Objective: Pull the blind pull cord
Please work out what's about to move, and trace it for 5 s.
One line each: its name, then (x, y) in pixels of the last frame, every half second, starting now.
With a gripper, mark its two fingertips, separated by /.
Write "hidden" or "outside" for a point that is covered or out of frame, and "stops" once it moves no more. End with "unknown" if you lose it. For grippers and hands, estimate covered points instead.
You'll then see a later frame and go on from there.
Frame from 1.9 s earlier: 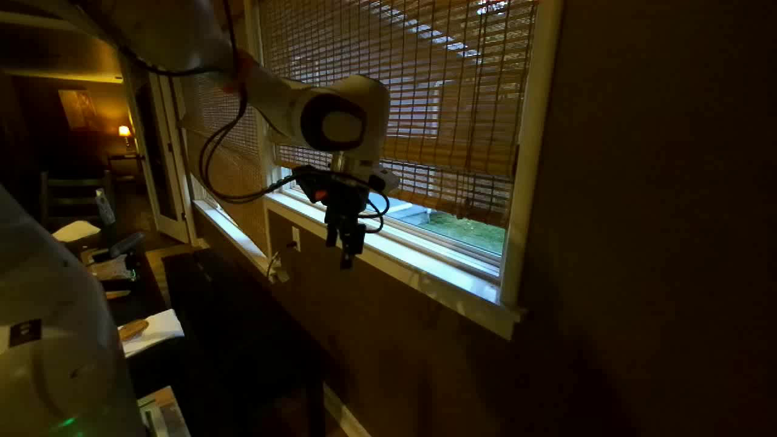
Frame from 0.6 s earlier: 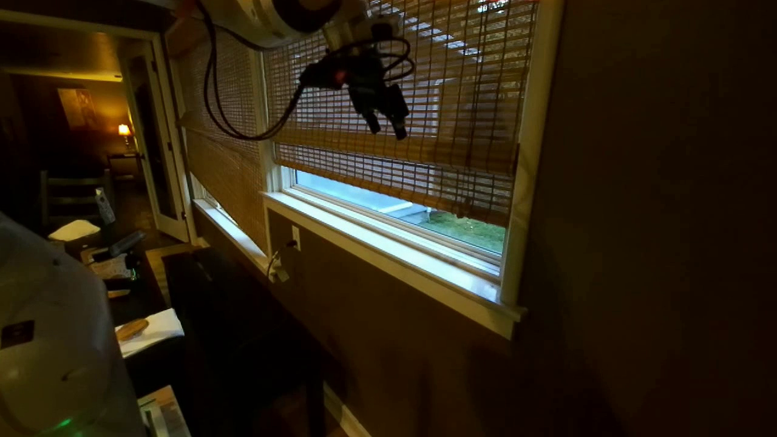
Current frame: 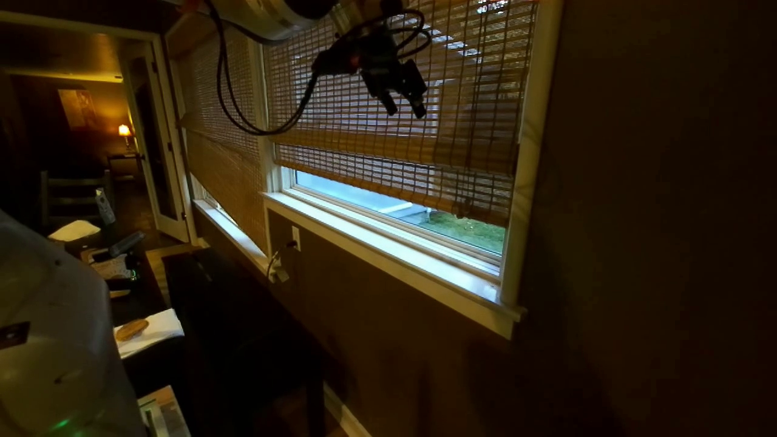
blind pull cord: (470, 114) (470, 114) (470, 114) (470, 114) (470, 114) (471, 116) (468, 120) (467, 129) (465, 150) (459, 161) (452, 167)
woven bamboo blind: (397, 97) (397, 97) (397, 97) (397, 97) (397, 97) (397, 97) (397, 96) (397, 92) (397, 83) (397, 75) (397, 70)
gripper: (422, 116)/(396, 114) (449, 87)/(421, 88) (476, 60)/(447, 64) (489, 61)/(471, 64) (484, 64)/(483, 65) (488, 63)/(487, 63) (484, 63)/(483, 64) (486, 82)/(485, 82) (479, 113)/(479, 113) (473, 137)/(473, 137) (464, 158)/(463, 158)

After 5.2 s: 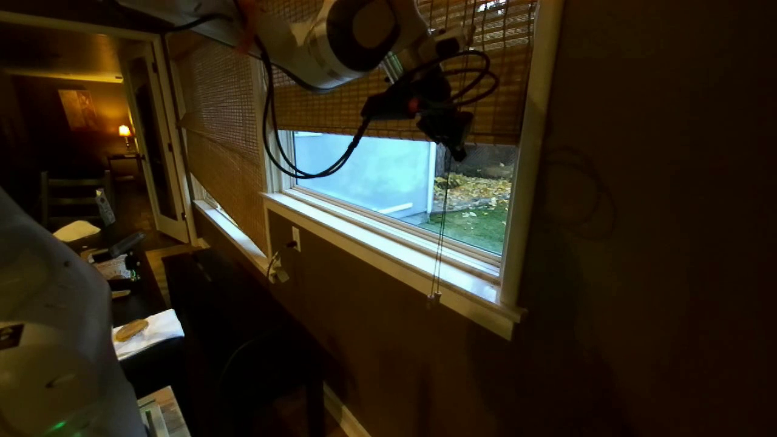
blind pull cord: (448, 168) (448, 169) (446, 168) (454, 170) (460, 172) (460, 171) (463, 172) (466, 172) (464, 172) (456, 171) (460, 163)
gripper: (462, 160)/(461, 160) (461, 160)/(460, 159) (458, 157)/(458, 157) (468, 162)/(467, 162) (471, 164)/(470, 164) (471, 164)/(471, 164) (472, 165)/(472, 165) (478, 165)/(477, 165) (477, 166)/(476, 166) (467, 165)/(466, 165) (456, 188)/(452, 187)

